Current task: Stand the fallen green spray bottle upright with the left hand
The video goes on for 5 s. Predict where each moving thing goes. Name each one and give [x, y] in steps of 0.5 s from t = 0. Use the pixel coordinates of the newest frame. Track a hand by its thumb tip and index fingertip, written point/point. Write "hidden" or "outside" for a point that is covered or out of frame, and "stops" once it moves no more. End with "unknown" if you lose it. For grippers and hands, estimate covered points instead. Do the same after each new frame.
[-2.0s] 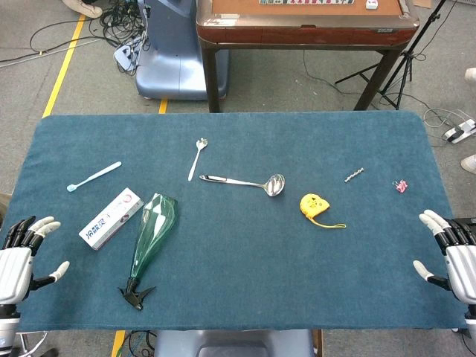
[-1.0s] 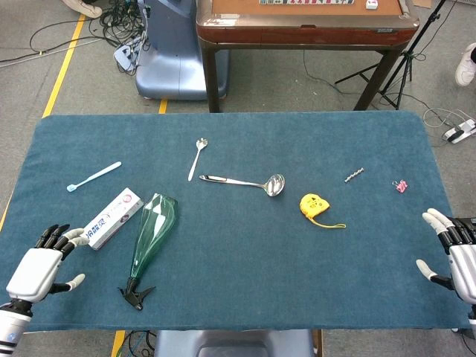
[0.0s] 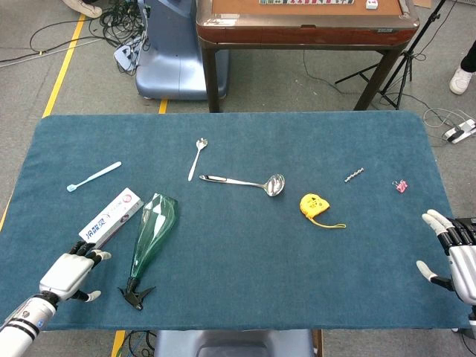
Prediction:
green spray bottle: [150, 243] [150, 243] [163, 243] [174, 240] stops
left robot hand: [100, 293]/[110, 256] [115, 296]/[128, 257] [137, 296]/[149, 258] [154, 288]/[166, 251] [149, 269]/[164, 227] [167, 247]/[175, 211] [191, 231]/[193, 204] [187, 216]/[182, 195] [166, 213]/[161, 193] [154, 226]/[164, 197] [152, 243]/[173, 215]

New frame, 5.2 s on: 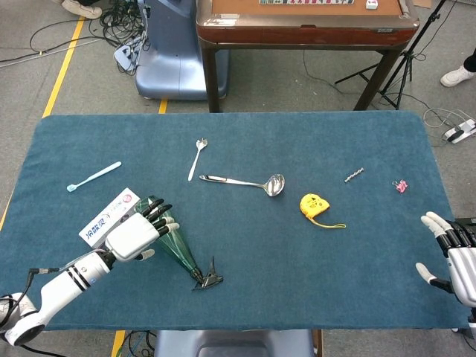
green spray bottle: [172, 239] [172, 239] [172, 239] [171, 239] [171, 237] [175, 234] [183, 222] [190, 202] [189, 193] [182, 193] [176, 194]
left robot hand: [154, 251]/[178, 226] [164, 258]/[187, 242] [171, 261]/[194, 248] [176, 263]/[198, 252] [177, 260]/[197, 248] [181, 253]/[197, 234] [192, 233]/[197, 209] [196, 211]/[193, 186] [195, 200]/[188, 174] [191, 202]/[187, 174] [186, 206]/[184, 169]
right robot hand: [416, 264]/[422, 217] [419, 265]/[425, 218] [421, 265]/[427, 218] [423, 266]/[429, 218] [423, 266]/[429, 218] [423, 266]/[429, 218] [424, 267]/[430, 219] stops

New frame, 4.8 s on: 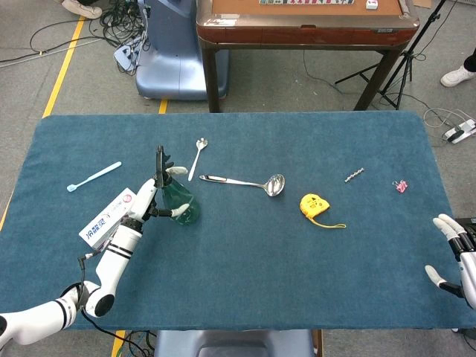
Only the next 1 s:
left robot hand: [188, 205]/[187, 171] [182, 208]/[180, 167] [160, 213]/[156, 169]

